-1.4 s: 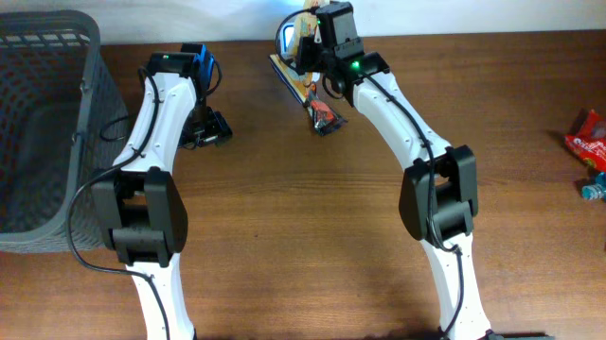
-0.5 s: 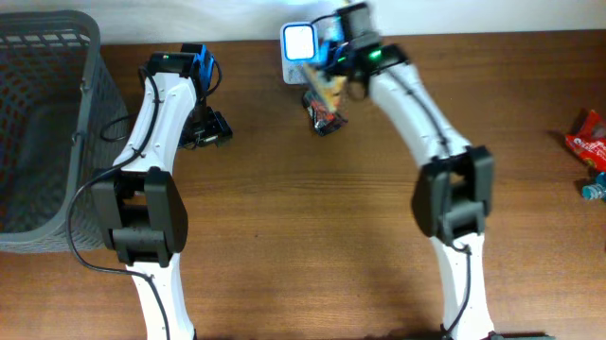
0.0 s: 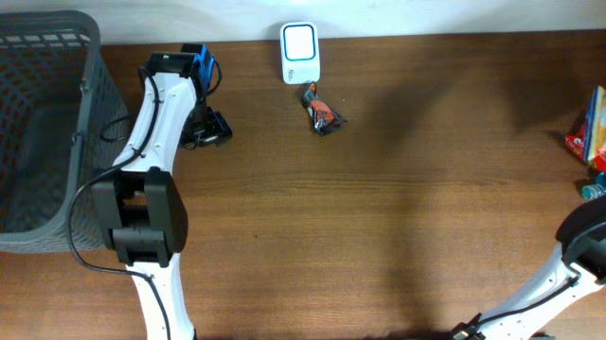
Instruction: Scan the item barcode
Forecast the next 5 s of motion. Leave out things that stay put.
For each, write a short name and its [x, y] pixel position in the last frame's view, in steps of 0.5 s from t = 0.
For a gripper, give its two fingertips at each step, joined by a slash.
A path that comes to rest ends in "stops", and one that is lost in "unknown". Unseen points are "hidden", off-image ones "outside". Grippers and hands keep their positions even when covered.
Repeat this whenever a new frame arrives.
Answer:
yellow and blue snack packet: [600, 126] [598, 137] [596, 148] stops
small black and red packet: [323, 112] [323, 112] [323, 112] [323, 112] [323, 112] [322, 104] [318, 84] hidden hidden hidden hidden
robot's right gripper: outside outside [368, 75]/[405, 66] [302, 111]/[323, 93] [310, 112]/[325, 102] [315, 110]/[322, 107] [316, 83]/[317, 83] [314, 26]/[314, 26] [302, 31]/[302, 30] [475, 7]/[475, 7] outside

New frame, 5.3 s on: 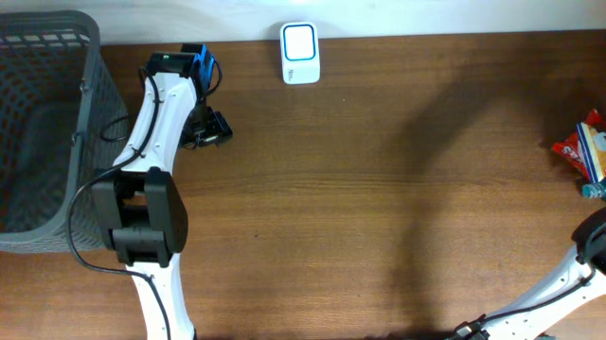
robot's left gripper: [175, 161]/[217, 146] [175, 161]/[217, 146] [175, 161]/[217, 146] [175, 161]/[217, 146] [175, 161]/[217, 146] [175, 161]/[217, 146] [175, 161]/[217, 146] [175, 161]/[217, 146] [175, 161]/[217, 146] [176, 155]/[218, 139] [165, 189]/[218, 191]
robot's right gripper: outside outside [505, 149]/[561, 176] [447, 208]/[499, 225] [406, 220]/[450, 217] [418, 212]/[464, 203] [429, 206]/[476, 203] [431, 206]/[481, 203] stops

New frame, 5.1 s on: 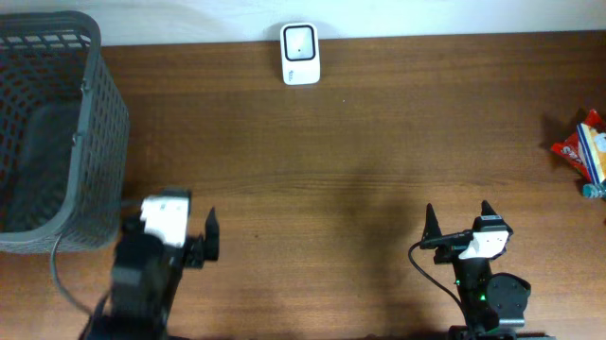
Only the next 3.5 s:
robot's left gripper: [156, 205]/[212, 211] [144, 216]/[199, 216] [139, 218]/[192, 212] stops

